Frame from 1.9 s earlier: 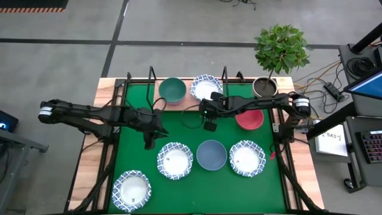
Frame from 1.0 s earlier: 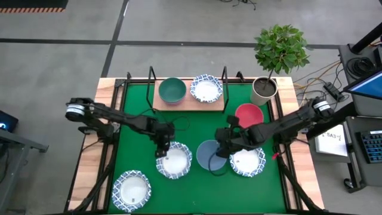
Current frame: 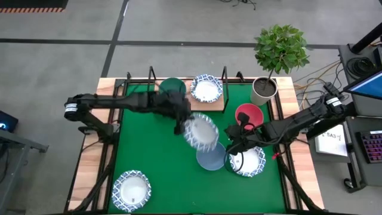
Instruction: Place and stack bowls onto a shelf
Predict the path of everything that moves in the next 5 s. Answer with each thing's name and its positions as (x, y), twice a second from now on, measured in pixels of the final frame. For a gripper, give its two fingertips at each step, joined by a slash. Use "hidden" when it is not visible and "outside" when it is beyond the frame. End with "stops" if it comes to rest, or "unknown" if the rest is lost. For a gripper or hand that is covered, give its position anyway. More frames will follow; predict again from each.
blue-patterned paper bowl: (201, 132) (203, 109) (205, 85) stops
robot's left gripper: (194, 117)/(194, 117) (194, 76)/(194, 77) (196, 75)/(196, 75) (196, 73)/(197, 75) (196, 71)/(198, 76) (194, 70)/(197, 75) (198, 92)/(199, 97) (192, 123)/(191, 128) (205, 137)/(205, 142) (202, 139)/(202, 144) (201, 141)/(202, 145)

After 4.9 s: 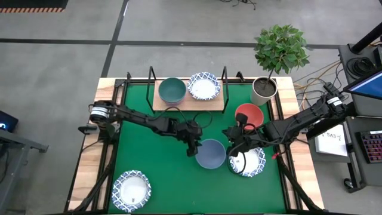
blue plastic bowl: (211, 153) (203, 155) (196, 148) (178, 105) (170, 86) stops
robot's left gripper: (201, 140)/(202, 145) (201, 143)/(201, 144) (195, 134)/(195, 134) (171, 86)/(171, 86) (163, 75)/(163, 75) (164, 76)/(164, 77) (162, 73)/(164, 76) (161, 69)/(162, 72) (163, 72)/(163, 72) (162, 75)/(162, 75) (174, 81)/(174, 81)

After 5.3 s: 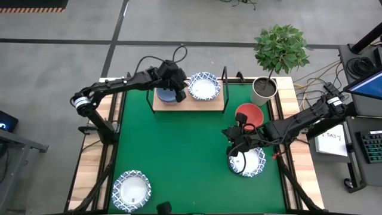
blue-patterned paper bowl: (247, 158) (247, 158) (247, 158) (247, 158) (247, 158) (247, 158) (247, 158) (242, 161) (226, 159) (210, 110) (201, 80)
robot's left gripper: (187, 84)/(187, 84) (185, 85)/(185, 85) (184, 85)/(184, 85) (178, 108)/(178, 108) (171, 119)/(171, 119) (172, 119)/(172, 119) (172, 118)/(172, 118) (173, 117)/(173, 117) (170, 105)/(170, 105) (166, 105)/(166, 105) (162, 105)/(162, 105)
robot's right gripper: (222, 132)/(222, 132) (222, 132)/(222, 132) (221, 132)/(221, 132) (220, 133)/(220, 133) (221, 146)/(221, 146) (227, 149)/(227, 145) (237, 150)/(236, 144) (236, 148)/(236, 145) (227, 146)/(227, 146) (212, 91)/(212, 91) (215, 74)/(215, 74)

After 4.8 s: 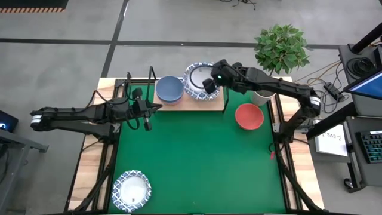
robot's right gripper: (215, 75)/(215, 75) (215, 73)/(215, 73) (213, 75)/(216, 73) (213, 73)/(217, 71) (201, 69)/(201, 69) (205, 70)/(205, 70) (204, 71)/(204, 71) (204, 66)/(205, 66) (202, 66)/(202, 66) (198, 93)/(198, 93) (220, 119)/(221, 119)

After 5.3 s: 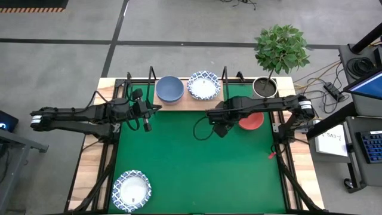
red plastic bowl: (249, 116) (249, 116) (244, 119) (231, 124) (198, 120) (187, 92) (180, 83) (175, 85) (169, 87) stops
robot's left gripper: (162, 106)/(162, 106) (162, 106)/(162, 106) (162, 106)/(162, 106) (162, 106)/(162, 106) (162, 106)/(162, 106) (152, 103)/(152, 103) (145, 102)/(145, 102) (145, 102)/(145, 102) (145, 102)/(145, 102) (155, 111)/(155, 111) (175, 102)/(175, 102)
robot's right gripper: (228, 123)/(232, 119) (237, 127)/(241, 123) (235, 128)/(239, 124) (228, 131)/(228, 131) (192, 132)/(192, 132) (178, 97)/(178, 97) (173, 97)/(173, 97) (172, 98)/(173, 95) (171, 100)/(173, 97) (186, 123)/(186, 122) (200, 130)/(200, 129)

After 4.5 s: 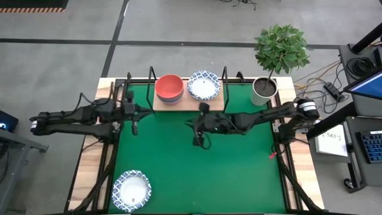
robot's left gripper: (154, 110)/(154, 110) (174, 104)/(174, 104) (180, 91)/(180, 91) (181, 94)/(181, 94) (178, 92)/(178, 92) (178, 94)/(178, 94) (177, 103)/(177, 103) (151, 160)/(151, 160) (144, 186)/(146, 188) (148, 194)/(154, 199) (145, 192)/(150, 196)
robot's right gripper: (184, 121)/(185, 120) (199, 130)/(199, 129) (199, 131)/(199, 130) (199, 132)/(199, 131) (199, 132)/(199, 131) (199, 134)/(200, 133) (202, 132)/(202, 131) (204, 133)/(205, 132) (206, 128)/(206, 127) (209, 124)/(209, 123) (209, 124)/(209, 123)

